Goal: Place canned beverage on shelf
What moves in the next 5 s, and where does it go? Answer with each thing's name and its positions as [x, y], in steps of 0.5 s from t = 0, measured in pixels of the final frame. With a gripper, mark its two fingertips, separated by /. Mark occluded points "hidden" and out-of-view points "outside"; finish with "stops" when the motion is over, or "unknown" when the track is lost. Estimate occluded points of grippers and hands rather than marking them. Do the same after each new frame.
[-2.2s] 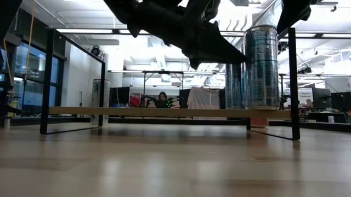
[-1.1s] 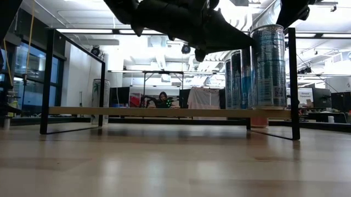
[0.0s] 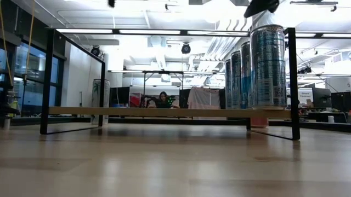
white Celsius can: [100, 102] [100, 102] [100, 102] [100, 102] [100, 102] [100, 102] [100, 102] [100, 102] [100, 102] [108, 89] [141, 51]
robot's left gripper: outside [166, 17]/[166, 17] outside outside outside [126, 5]/outside [98, 64]/[112, 64] [93, 81]/[109, 82] [94, 89]/[110, 89] [100, 82]/[110, 81] [144, 32]/[148, 26]
robot's right gripper: [243, 17]/[243, 17] [225, 9]/[226, 9] [219, 1]/[219, 1] outside/[219, 2] outside/[221, 9] outside/[222, 11] [217, 0]/[223, 17] [216, 13]/[223, 28] stops

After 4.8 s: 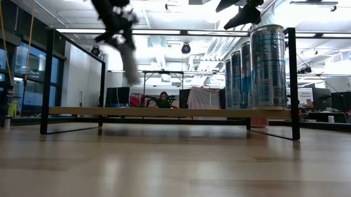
white Celsius can: [128, 62] [161, 34] [185, 42] [195, 61] [203, 76] [205, 76] stops
robot's left gripper: [125, 52]/[133, 49] [159, 21]/[160, 16] [188, 28]/[185, 23] [202, 54]/[197, 50] [206, 58]/[202, 55] [205, 61]/[203, 56] [212, 62]/[212, 57] [213, 62]/[211, 58] [212, 62]/[208, 57] [190, 45]/[185, 37] outside
robot's right gripper: [215, 13]/[223, 28] [220, 1]/[228, 19] outside/[234, 13] outside/[236, 15] outside/[236, 16] outside/[236, 16] outside/[236, 16] outside/[236, 16] outside/[236, 16] outside/[235, 15] [213, 14]/[214, 29]

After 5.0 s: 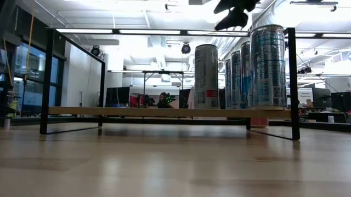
white Celsius can: [207, 77] [207, 77] [207, 77] [207, 77] [207, 77] [211, 78] [212, 75] [213, 79] stops
robot's right gripper: [213, 14]/[214, 29] [206, 31]/[205, 44] [204, 39]/[203, 51] [202, 46]/[200, 57] [204, 51]/[203, 60] [204, 52]/[205, 60] [207, 50]/[209, 56] [207, 55]/[211, 61] [206, 55]/[210, 62] [210, 56]/[212, 62] [210, 56]/[213, 63]

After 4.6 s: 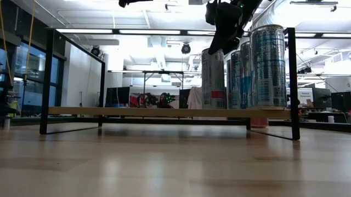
robot's right gripper: [210, 56]/[212, 62] [212, 57]/[214, 64] [214, 48]/[217, 59] [232, 16]/[232, 32] outside/[233, 19] outside outside outside/[210, 1] outside/[300, 9] outside outside

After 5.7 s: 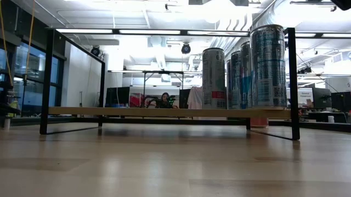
white Celsius can: hidden hidden hidden [208, 37] [210, 43] [214, 52] [217, 61] [217, 61] [220, 62] [218, 64] [218, 65]
robot's left gripper: outside outside outside outside outside [147, 15]/outside [161, 56]/[167, 41] [190, 63]/[190, 63] [204, 89]/[204, 89] [197, 76]/[197, 76] [200, 82]/[200, 82]
robot's right gripper: outside outside outside outside [225, 43]/[227, 49] [224, 45]/[225, 51] [222, 43]/[224, 51] [222, 42]/[224, 51] [224, 44]/[226, 52] [222, 45]/[224, 55] [220, 46]/[221, 55]

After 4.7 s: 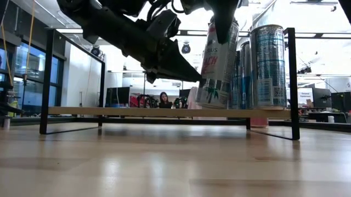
robot's left gripper: [198, 81]/[198, 81] [200, 83]/[200, 83] [200, 88]/[200, 88] [196, 88]/[196, 88] [168, 58]/[168, 58] outside outside outside outside outside outside
robot's right gripper: [221, 45]/[222, 55] [218, 46]/[220, 55] [215, 46]/[216, 56] [218, 46]/[216, 57] [221, 35]/[214, 47] [213, 15]/[205, 30] outside/[197, 17] outside/[191, 2] [228, 21]/[193, 32] [232, 29]/[196, 40] [231, 31]/[197, 43]

